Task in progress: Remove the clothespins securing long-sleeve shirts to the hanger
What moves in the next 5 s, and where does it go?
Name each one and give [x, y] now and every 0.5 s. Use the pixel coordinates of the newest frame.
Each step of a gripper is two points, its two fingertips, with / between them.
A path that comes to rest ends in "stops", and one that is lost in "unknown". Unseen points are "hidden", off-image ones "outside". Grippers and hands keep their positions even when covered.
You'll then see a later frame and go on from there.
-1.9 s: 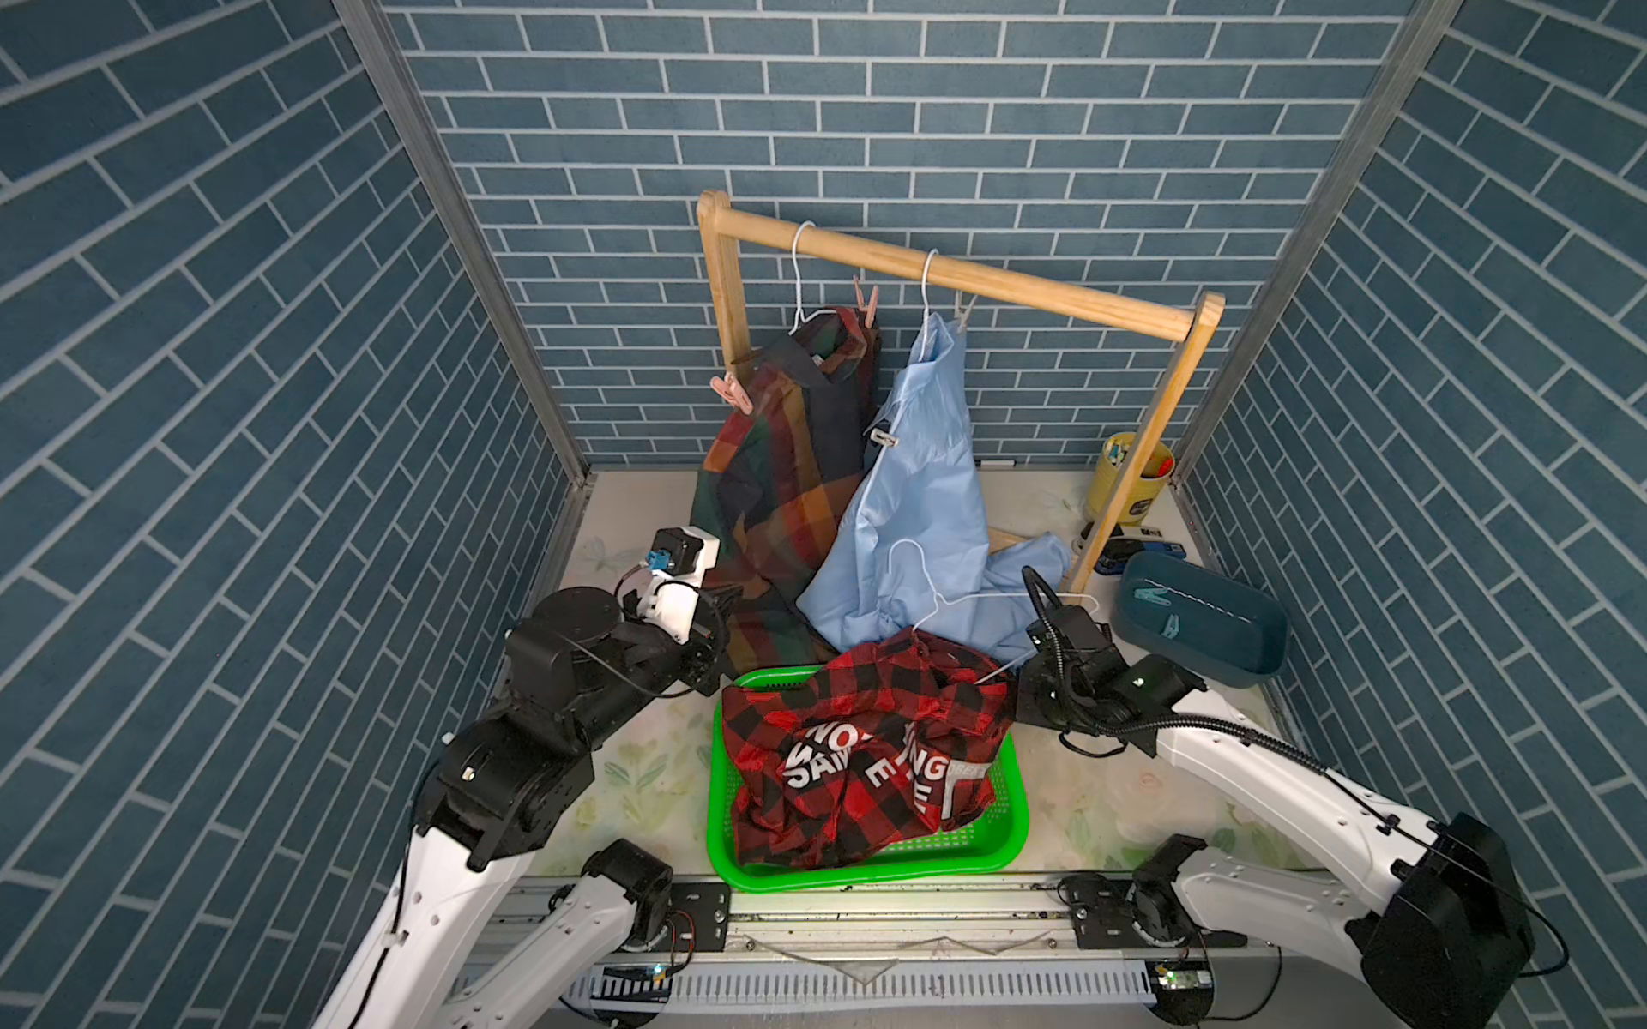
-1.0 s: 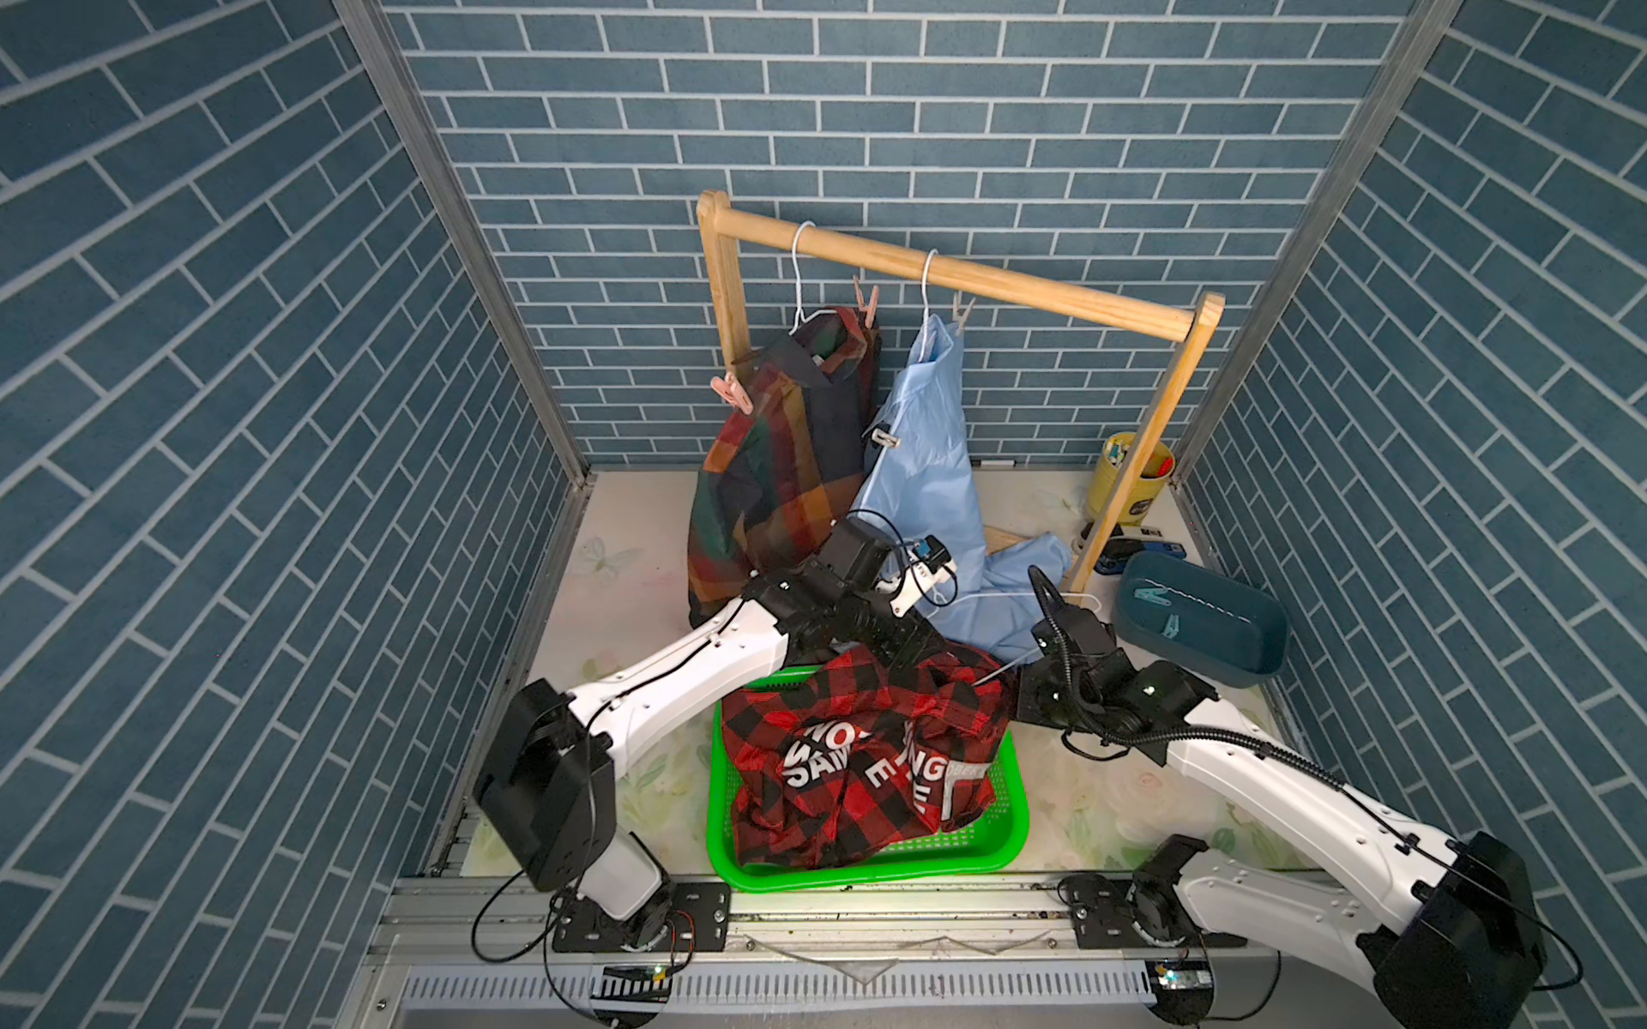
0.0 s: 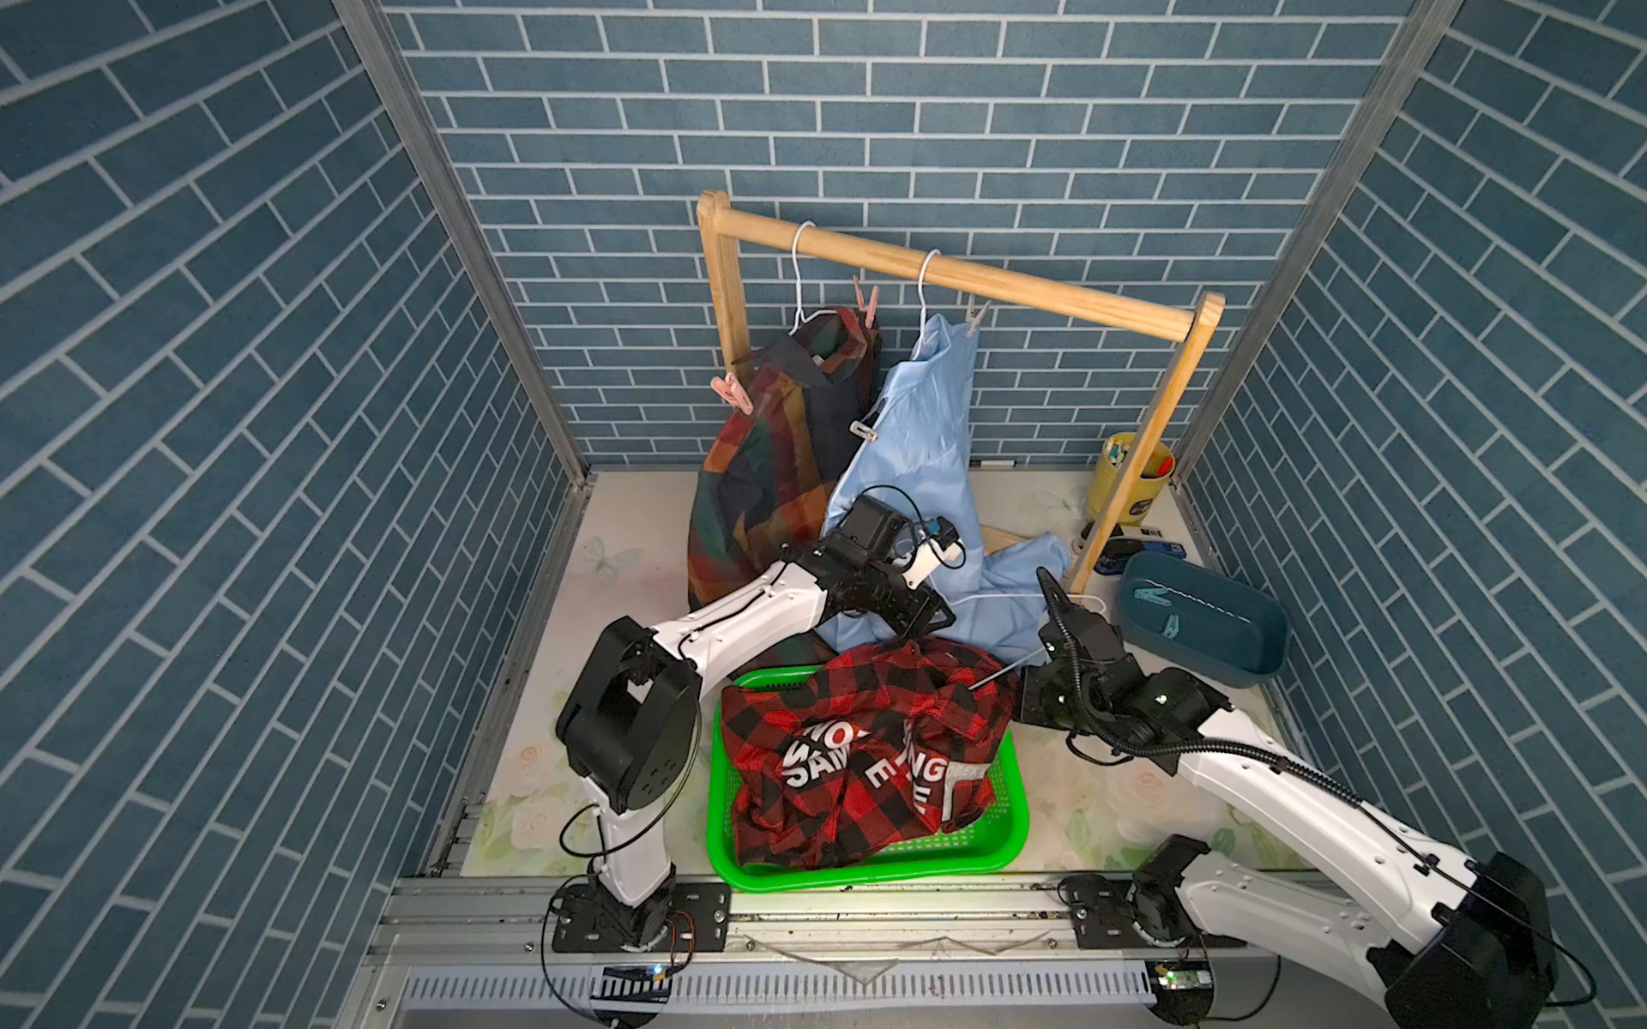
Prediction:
white wire hanger: [968, 635] [970, 638] [965, 634] [938, 628] [902, 624] [897, 647] [907, 683] [917, 702] [925, 708] stops
red and black plaid shirt: [862, 751] [862, 751] [859, 751] [851, 756] [842, 764] [840, 770] stops
robot's left gripper: [934, 602]/[952, 619] [940, 607]/[949, 614] [950, 608]/[952, 610] [907, 618]/[909, 621] [865, 603]/[868, 605] [860, 621]/[863, 623] [870, 665]/[872, 668] [876, 684]/[877, 688] [877, 692]/[878, 696] stops
robot's right gripper: [1017, 695]/[1018, 695] [1018, 694]/[1019, 694] [1018, 694]/[1019, 694] [1021, 695]/[1022, 695] [963, 689]/[963, 689] [955, 711]/[997, 698] [909, 657]/[938, 628] [870, 683]/[883, 663] [863, 677]/[870, 666] stops

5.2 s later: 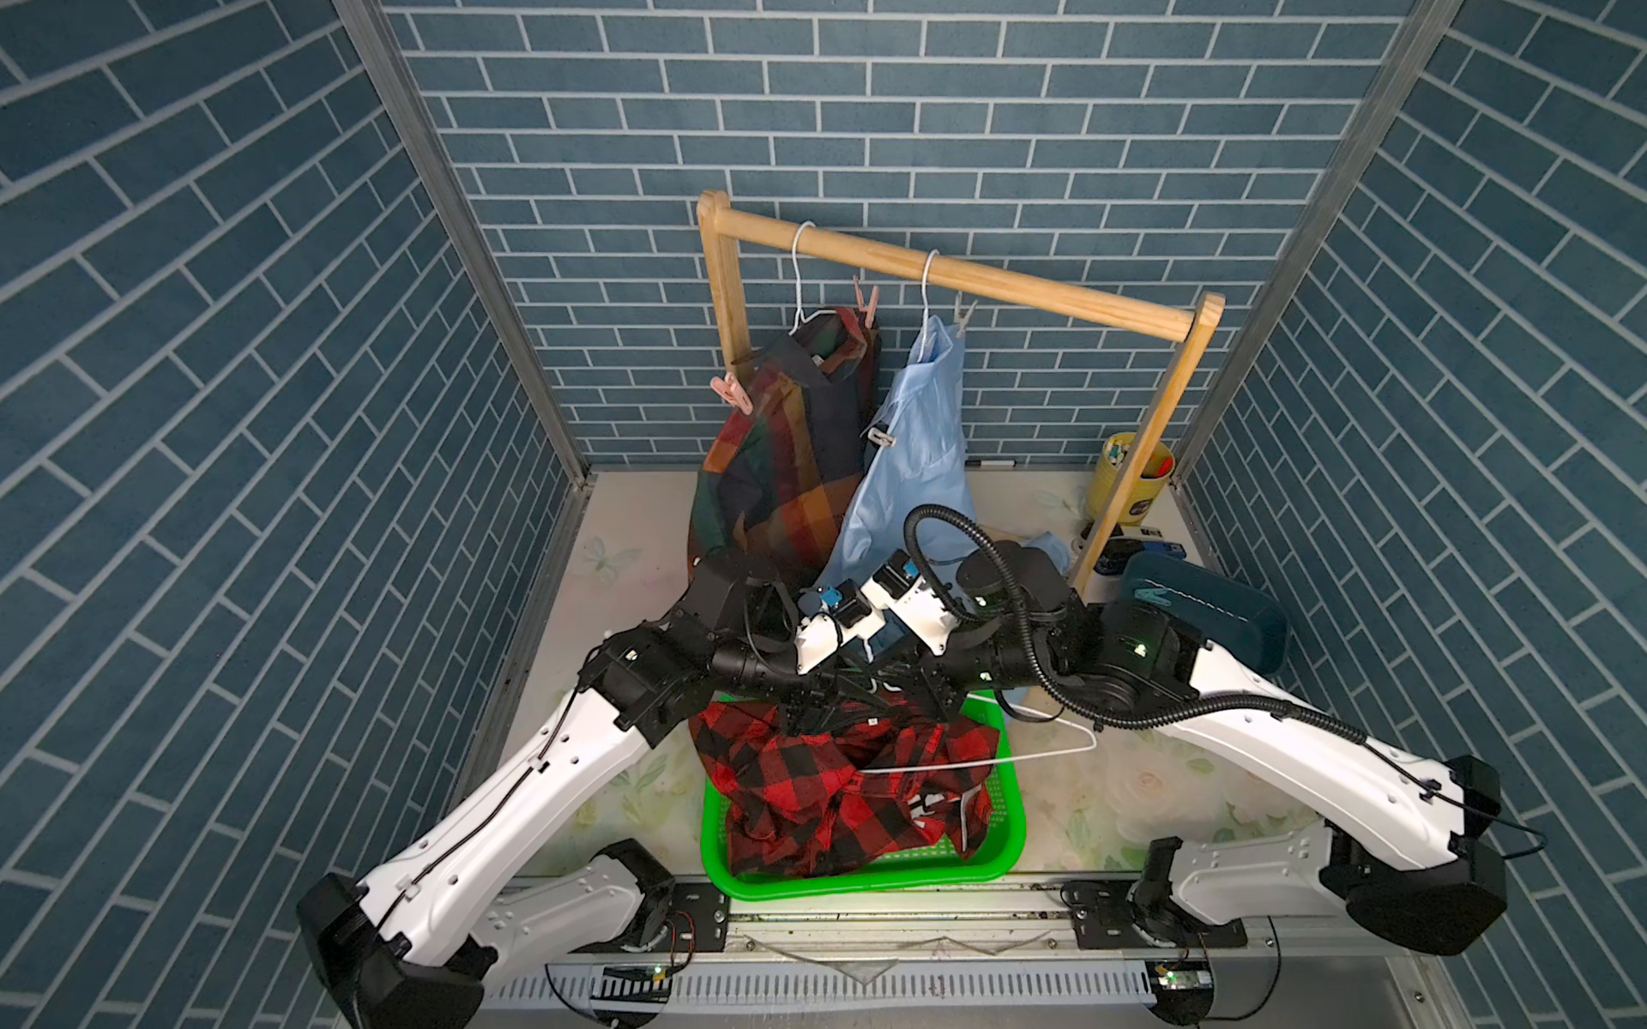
white wire hanger: [929, 718] [957, 713] [965, 715] [922, 689] [890, 672] [893, 679] stops
robot's left gripper: [875, 674]/[884, 706] [879, 660]/[894, 718] [882, 651]/[900, 724] [846, 629]/[879, 698] [864, 639]/[892, 708] [869, 644]/[892, 717] [868, 649]/[890, 724] stops
robot's right gripper: [872, 668]/[874, 667] [892, 660]/[893, 658] [903, 661]/[905, 659] [950, 655]/[951, 654] [912, 667]/[930, 648] [884, 670]/[905, 643] [870, 676]/[892, 647] [860, 674]/[878, 645] [854, 682]/[863, 666] stops

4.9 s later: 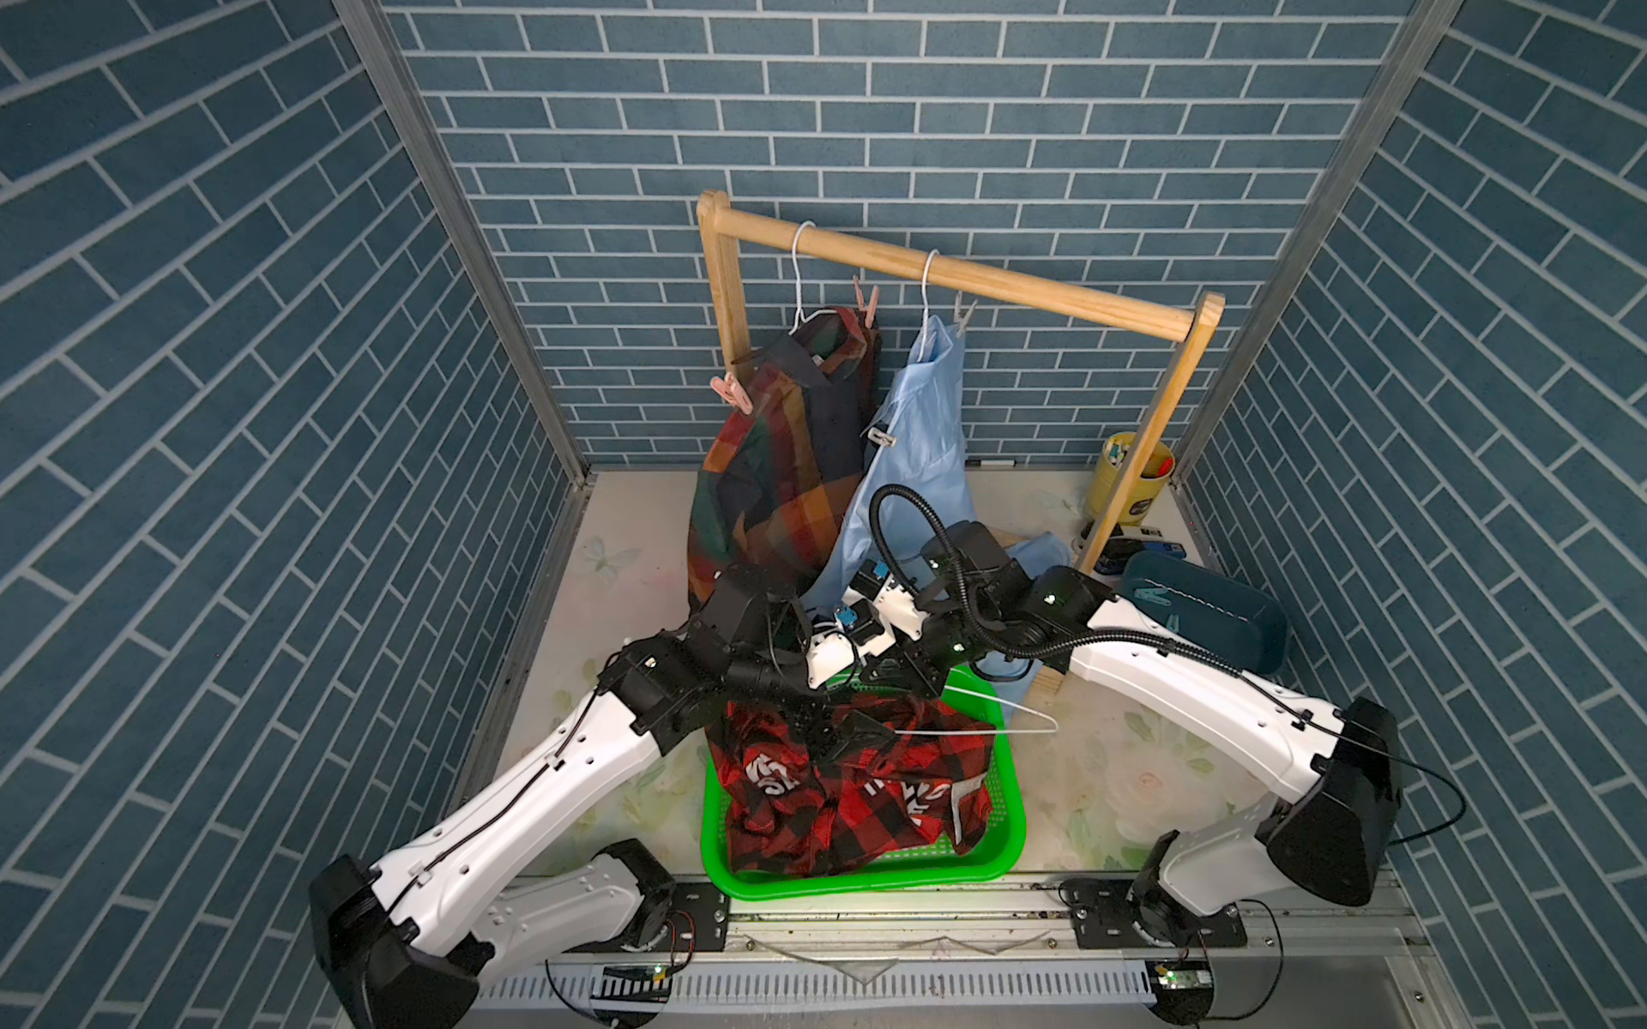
white wire hanger: [893, 689] [903, 695] [919, 689] [1042, 631] [1074, 534] [1075, 436] [1100, 421] [1098, 433] [1085, 435] stops
robot's left gripper: [868, 661]/[890, 734] [860, 638]/[892, 709] [813, 612]/[859, 679] [766, 599]/[827, 649] [758, 601]/[823, 637] [765, 624]/[828, 660] [770, 628]/[831, 667] [773, 629]/[833, 669] [769, 632]/[829, 670] [733, 657]/[800, 685] [763, 761]/[832, 780]
robot's right gripper: [861, 679]/[863, 675] [854, 650]/[854, 650] [885, 645]/[886, 644] [1002, 598]/[1003, 598] [1055, 448]/[1057, 447] [1065, 344]/[1067, 344] [1113, 345]/[1115, 346] [1091, 376]/[1093, 376] [1053, 396]/[1101, 405] [1053, 402]/[1126, 417] [1086, 448]/[1170, 462]

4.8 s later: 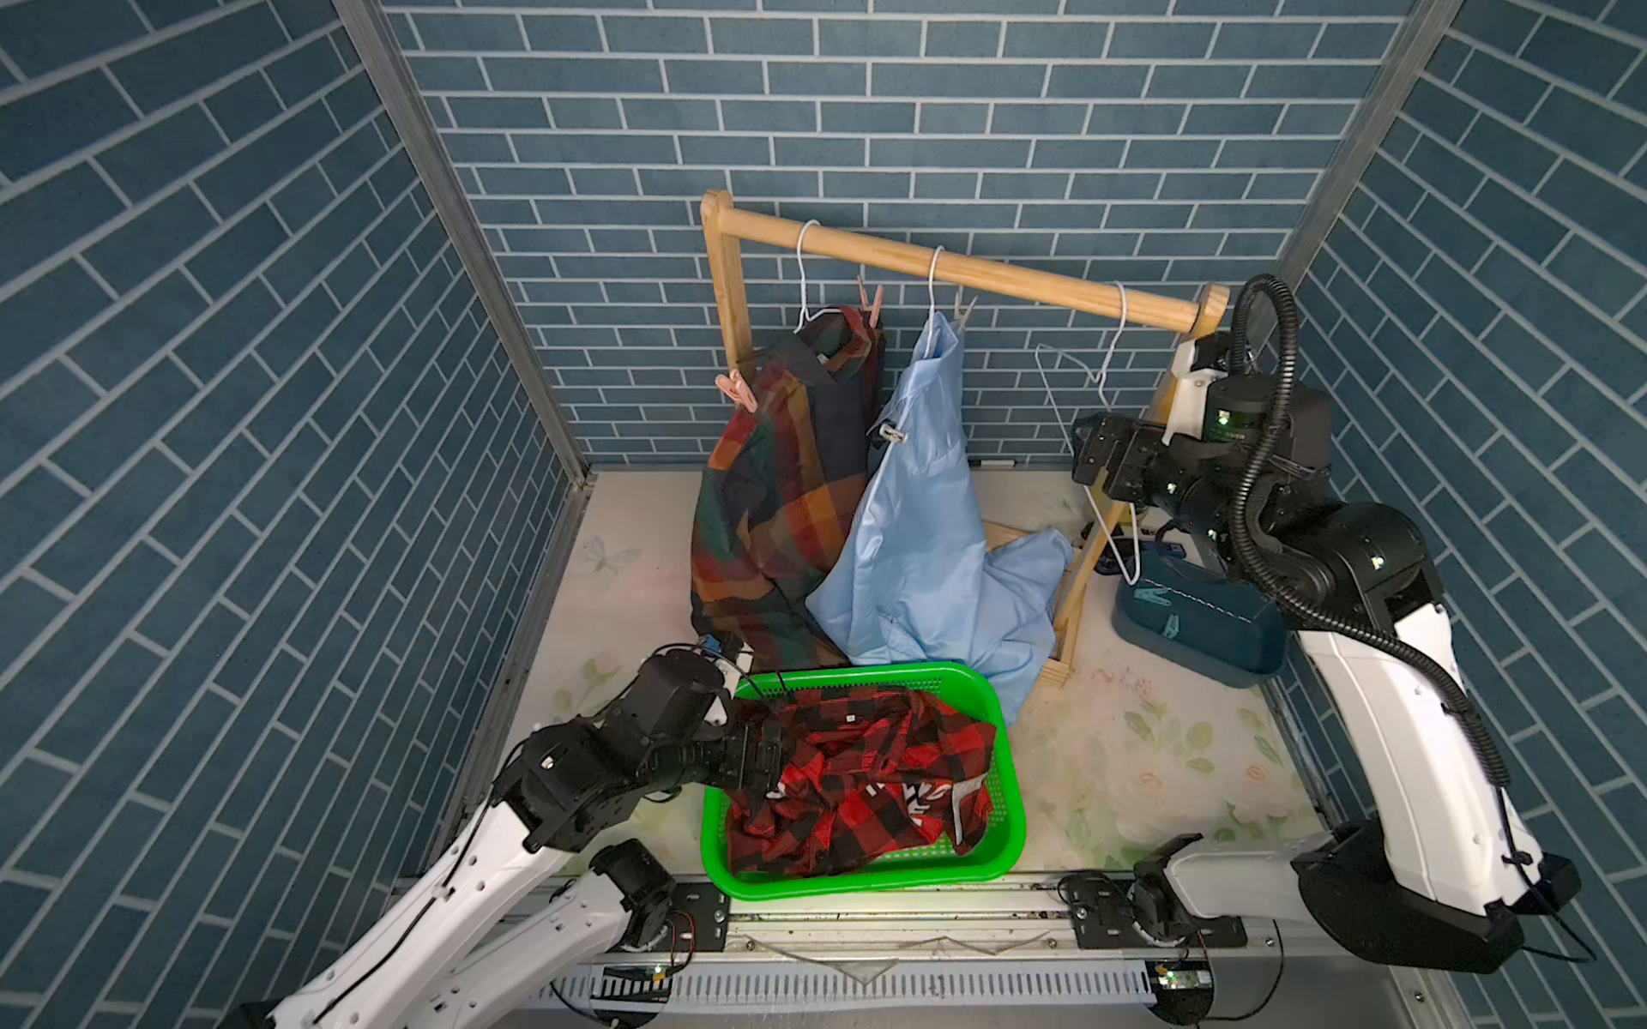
red and black plaid shirt: [847, 777] [851, 777] [883, 773] stops
white wire hanger: [924, 352] [924, 352] [924, 352] [924, 352] [924, 352] [924, 352] [925, 352] [930, 352] [949, 356] [963, 372] [970, 401]
robot's left gripper: [728, 728]/[795, 742] [799, 769]/[866, 789] [862, 771]/[926, 797] [829, 712]/[897, 748] [731, 639]/[803, 654] [759, 656]/[822, 672] [767, 668]/[826, 686] stops
robot's right gripper: [1076, 425]/[1158, 441] [1118, 467]/[1206, 480] [1121, 483]/[1211, 492] [1061, 462]/[1144, 464] [933, 418]/[1017, 410] [892, 386]/[962, 392] [899, 386]/[942, 392] [905, 383]/[945, 387] [919, 360]/[961, 363] [933, 351]/[975, 351] [946, 367]/[988, 361]

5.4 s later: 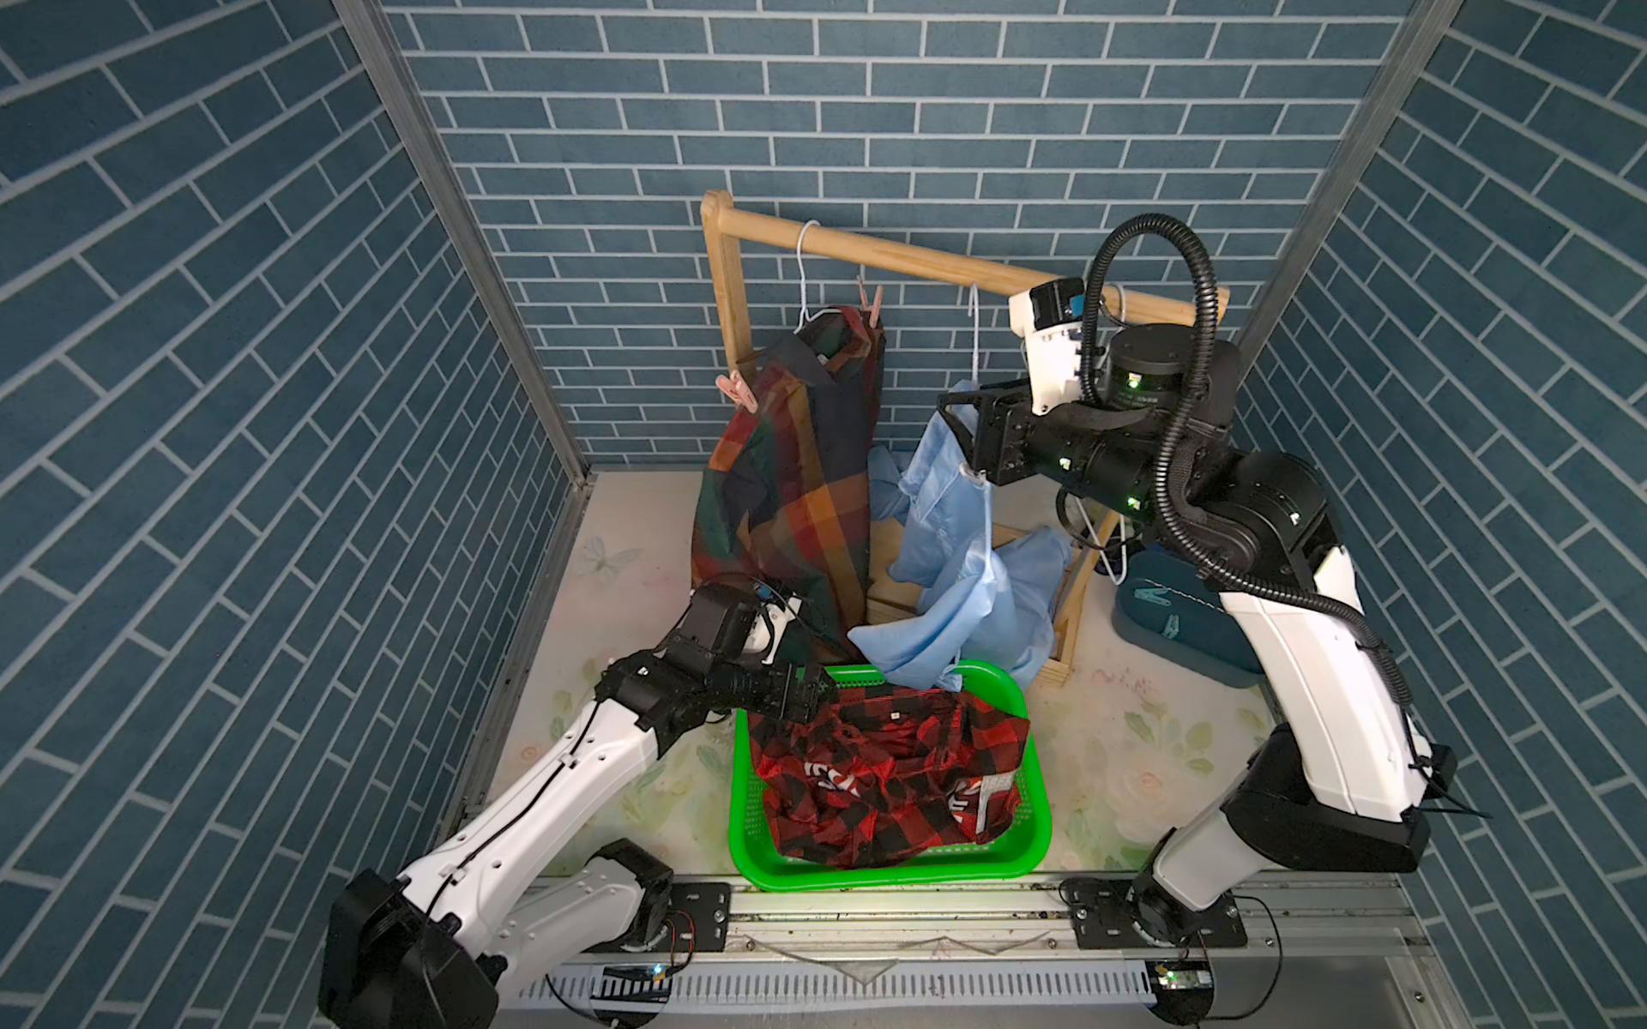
light blue shirt: [955, 553] [975, 540] [998, 540] [996, 574] [986, 592] [980, 605] [980, 611] [982, 614] [984, 617] [988, 625] [992, 634]
white wire hanger: [975, 424] [965, 401] [993, 409] [983, 442] [973, 466] [969, 486] [965, 497] [963, 503] [958, 508] [964, 526] [969, 544]
white clothespin: [986, 481] [1017, 455] [1063, 458] [1040, 486] [1028, 506] [1023, 523] [1021, 529] [1012, 532] [1009, 534] [1023, 543] [1037, 551]
robot's left gripper: [774, 670]/[833, 687] [780, 644]/[837, 669] [815, 561]/[875, 574] [839, 560]/[895, 568] [787, 568]/[847, 592] [790, 449]/[838, 489] [851, 413]/[849, 488] [901, 444]/[887, 518] [922, 458]/[910, 506] [911, 507]/[909, 513] [893, 534]/[892, 538]
robot's right gripper: [940, 402]/[978, 393] [940, 365]/[966, 347] [982, 356]/[998, 335] [962, 392]/[981, 373] [943, 425]/[965, 407] [940, 441]/[958, 422] [934, 452]/[950, 431] [922, 456]/[936, 435] [918, 459]/[932, 438] [918, 458]/[931, 437] [923, 471]/[956, 432]

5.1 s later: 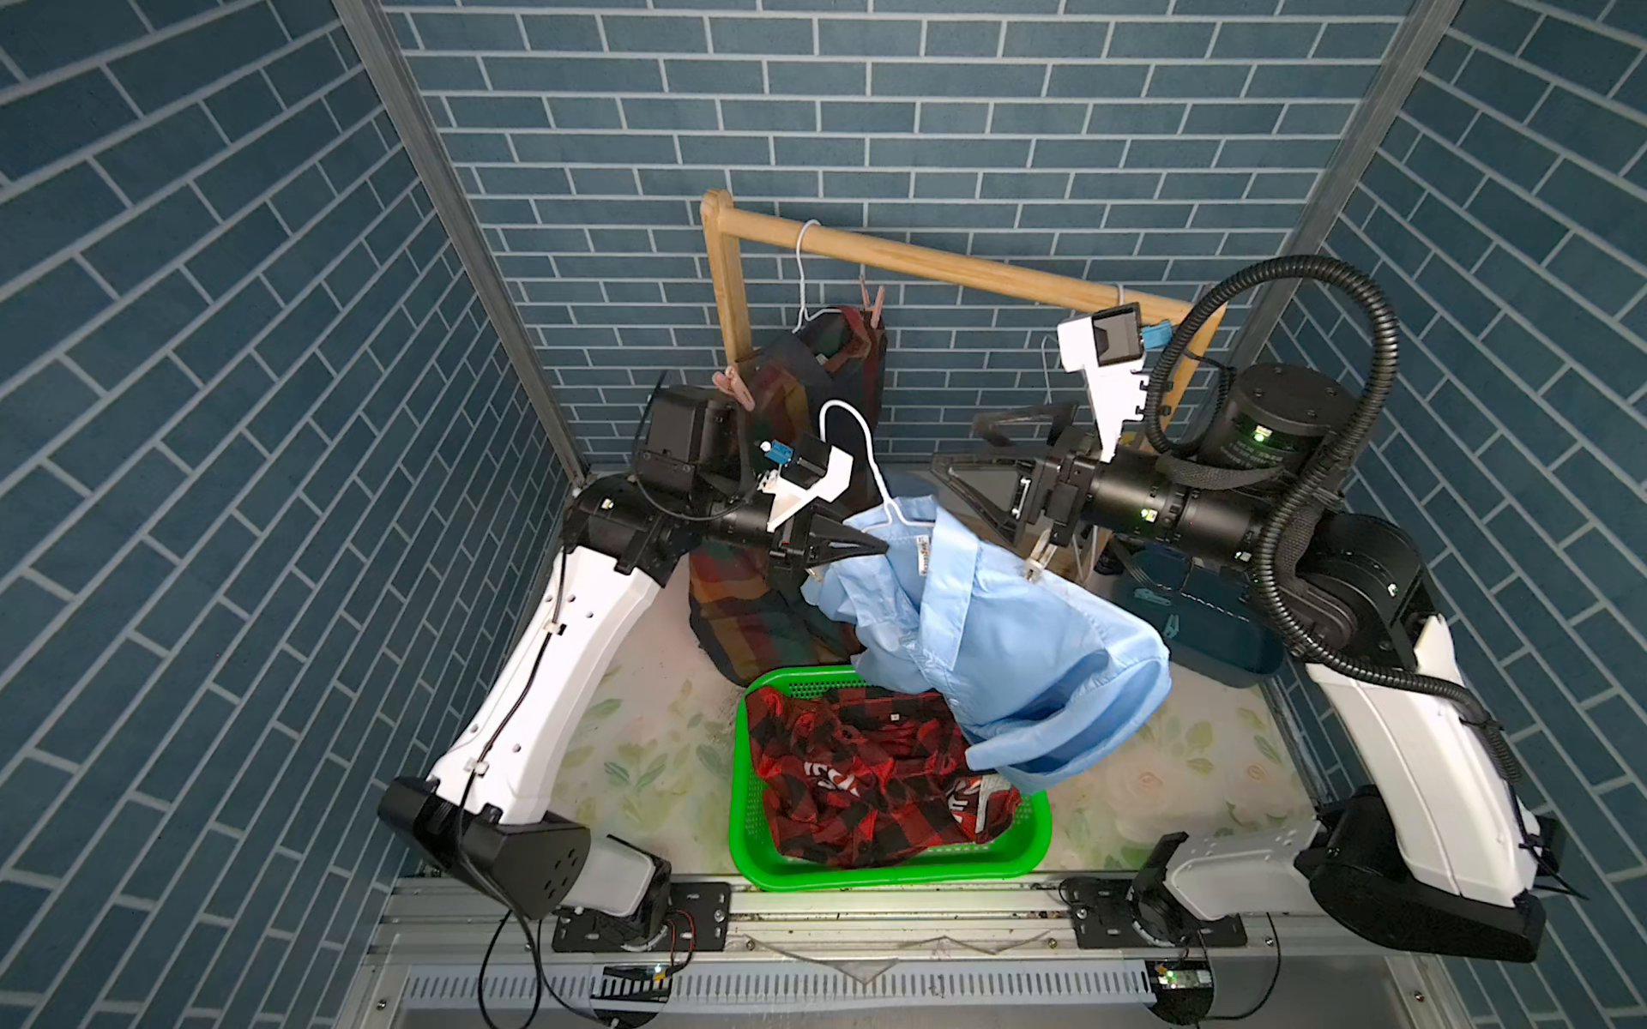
light blue shirt: [993, 635] [1038, 585] [1083, 535] [1139, 445] [1114, 414] [826, 455] [649, 498] [771, 545] [893, 592] stops
white wire hanger: [970, 548] [990, 470] [1009, 391] [1009, 252] [772, 87] hidden hidden hidden [811, 334] [831, 349] [847, 360]
white clothespin: [1040, 553] [1107, 441] [1175, 328] [1183, 150] hidden hidden hidden hidden [898, 280] [918, 308] [934, 329]
robot's left gripper: [886, 541]/[886, 546] [878, 556]/[878, 561] [848, 450]/[852, 458] [854, 393]/[860, 400] [754, 227]/[762, 235] [548, 75]/[558, 83] [643, 156]/[652, 162] [781, 327]/[789, 332] [702, 383]/[709, 386] [712, 299]/[719, 302] [738, 438]/[744, 442]
robot's right gripper: [933, 462]/[971, 424] [1039, 421]/[1106, 409] [1130, 474]/[1211, 486] [1065, 522]/[1144, 528] [1035, 530]/[1110, 537] [999, 529]/[1071, 534] [986, 531]/[1055, 536] [1015, 564]/[1080, 565] [1022, 607]/[1080, 600] [1015, 631]/[1071, 623] [1017, 641]/[1077, 635]

